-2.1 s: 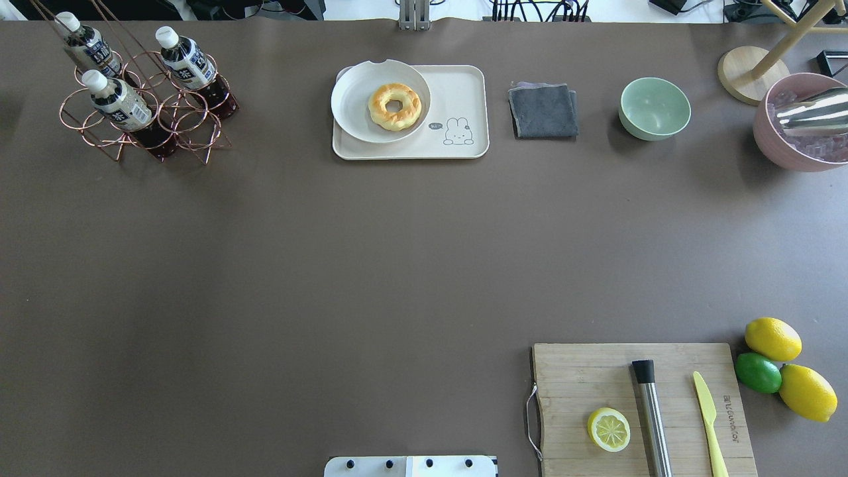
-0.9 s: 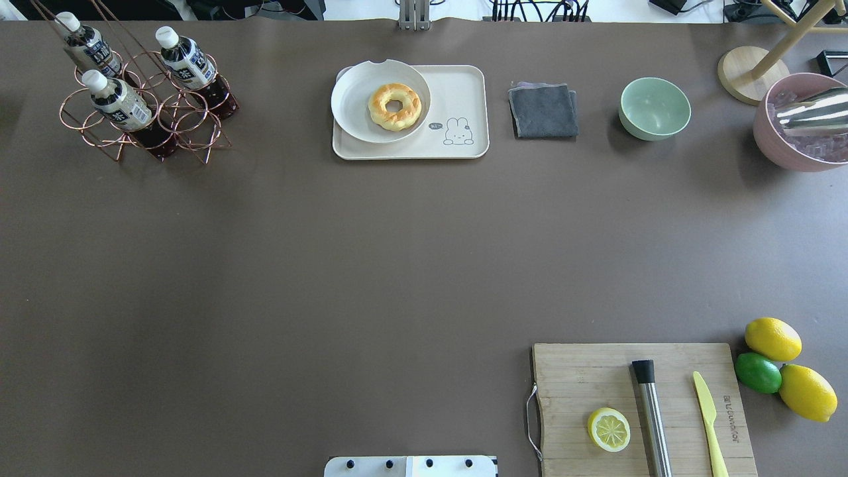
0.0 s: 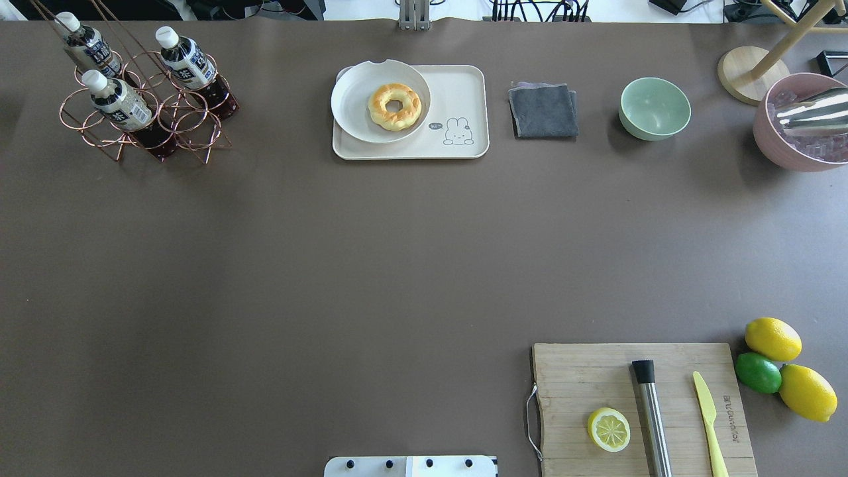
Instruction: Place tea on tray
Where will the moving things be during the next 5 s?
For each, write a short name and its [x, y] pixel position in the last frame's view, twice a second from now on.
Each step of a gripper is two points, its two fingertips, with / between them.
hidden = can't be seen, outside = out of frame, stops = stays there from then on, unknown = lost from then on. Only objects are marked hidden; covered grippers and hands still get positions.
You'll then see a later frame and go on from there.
robot's left gripper: outside outside outside outside outside outside outside outside outside outside outside/[11, 53]

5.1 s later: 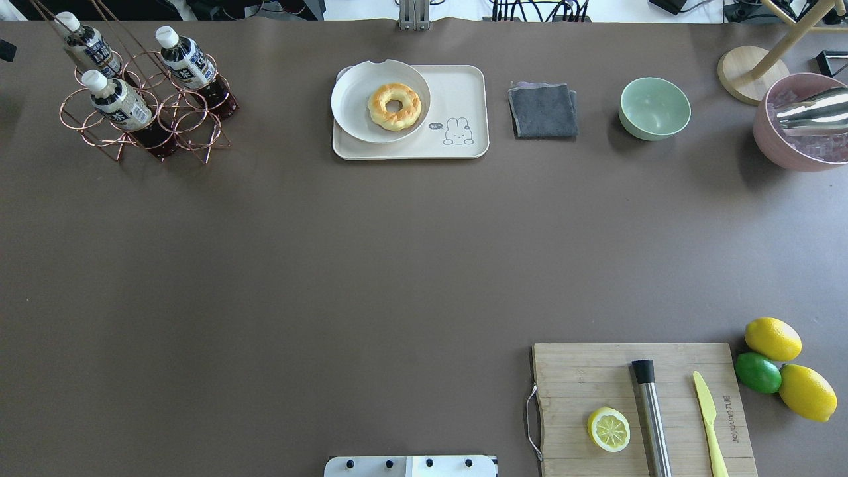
tea bottle with white cap: [131, 115] [131, 115] [131, 115] [131, 115] [131, 115] [131, 115] [131, 115] [130, 114] [127, 111] [111, 96] [91, 75]
robot's left gripper: outside/[14, 51] outside/[43, 69] [12, 57]/[66, 54] [37, 70]/[94, 72] [69, 85]/[120, 90] [75, 84]/[121, 94] [80, 77]/[121, 86] [78, 73]/[114, 81] [85, 79]/[104, 82] [52, 49]/[71, 51] outside

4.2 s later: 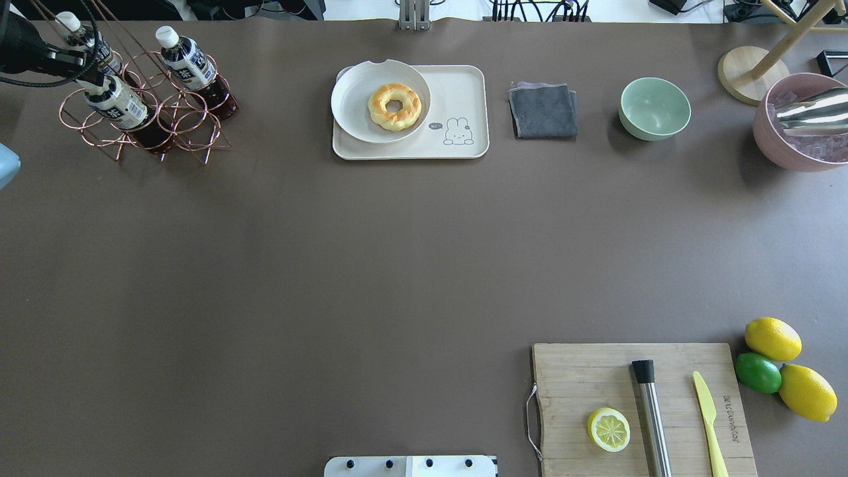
tea bottle with white cap: [126, 110] [105, 89] [84, 68] [82, 63] [119, 88] [324, 168] [404, 235] [408, 255] [404, 261] stops
robot's left gripper: [82, 74]/[101, 78] [39, 34]/[59, 36] outside [42, 20]/[67, 22] [235, 99]/[261, 99] [364, 163]/[389, 162] [399, 217]/[423, 219] [391, 234]/[413, 235] [382, 234]/[420, 237] [353, 205]/[419, 208] [259, 143]/[322, 142]

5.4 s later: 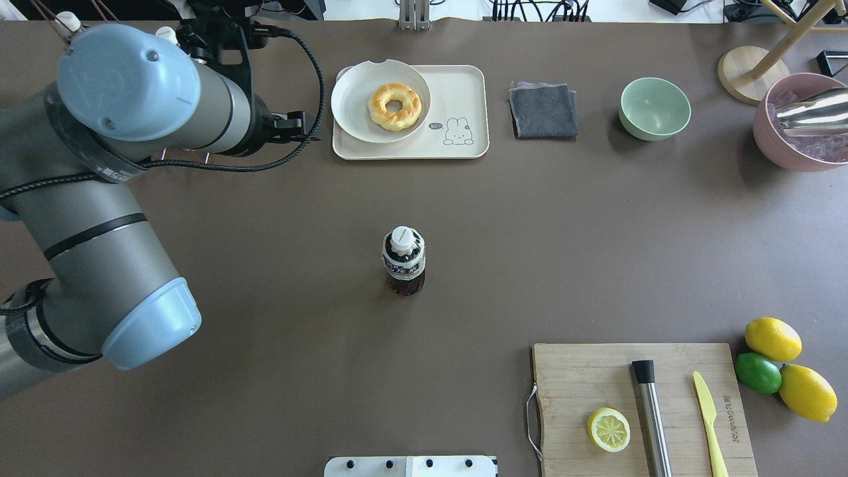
robot's left gripper: [195, 117]/[257, 117] [122, 116]/[186, 115] outside/[37, 124] outside outside outside outside outside outside outside outside
robot's right gripper: outside outside [803, 110]/outside [695, 115]/[742, 106] [550, 123]/[603, 119] [491, 149]/[551, 142] [414, 209]/[476, 204] [380, 226]/[443, 221] [367, 224]/[427, 218] [378, 223]/[426, 218] [377, 230]/[422, 225]

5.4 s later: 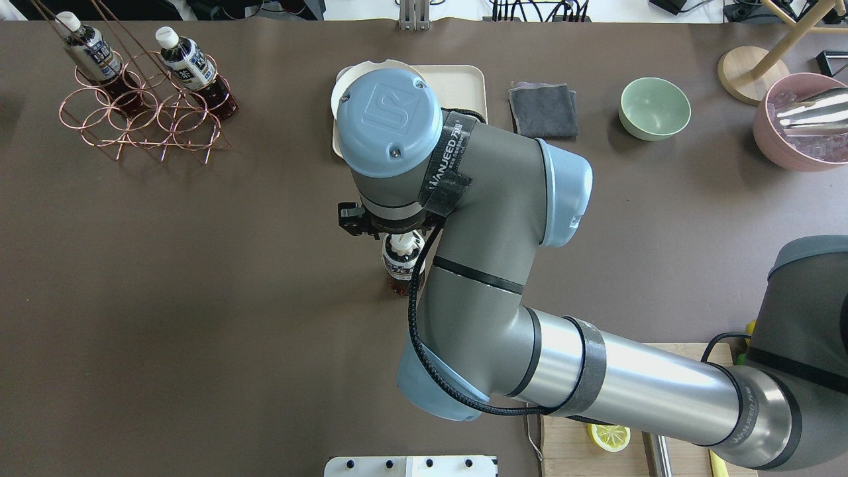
tea bottle with white cap: [404, 261] [404, 261] [407, 252] [429, 184] [452, 115] [470, 61] [465, 75] stops
robot's right gripper: [378, 237]/[419, 233] [390, 236]/[412, 234] [397, 199]/[419, 199] [432, 90]/[455, 91] [462, 11]/[483, 12] [466, 19]/[485, 19] [457, 36]/[476, 35] [457, 43]/[475, 42] [444, 31]/[490, 28] [449, 8]/[512, 6] [637, 47]/[704, 36]

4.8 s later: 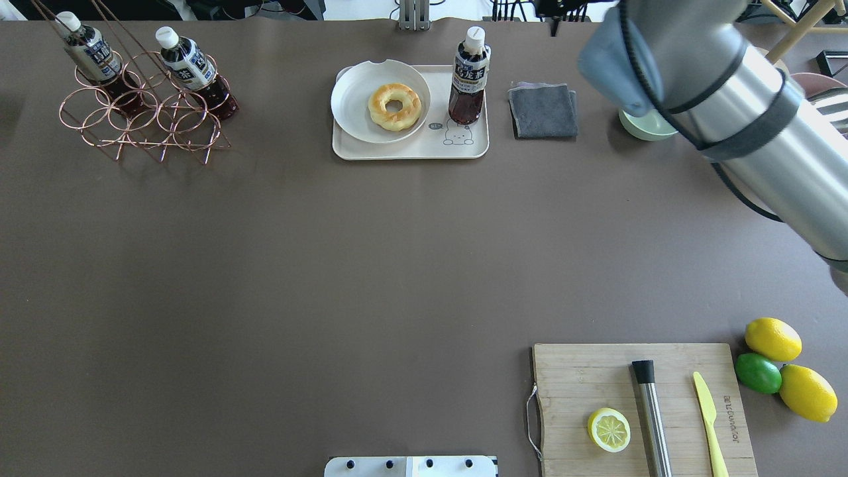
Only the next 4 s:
robot's right gripper: [549, 31]/[616, 26] [799, 87]/outside outside outside outside outside stops

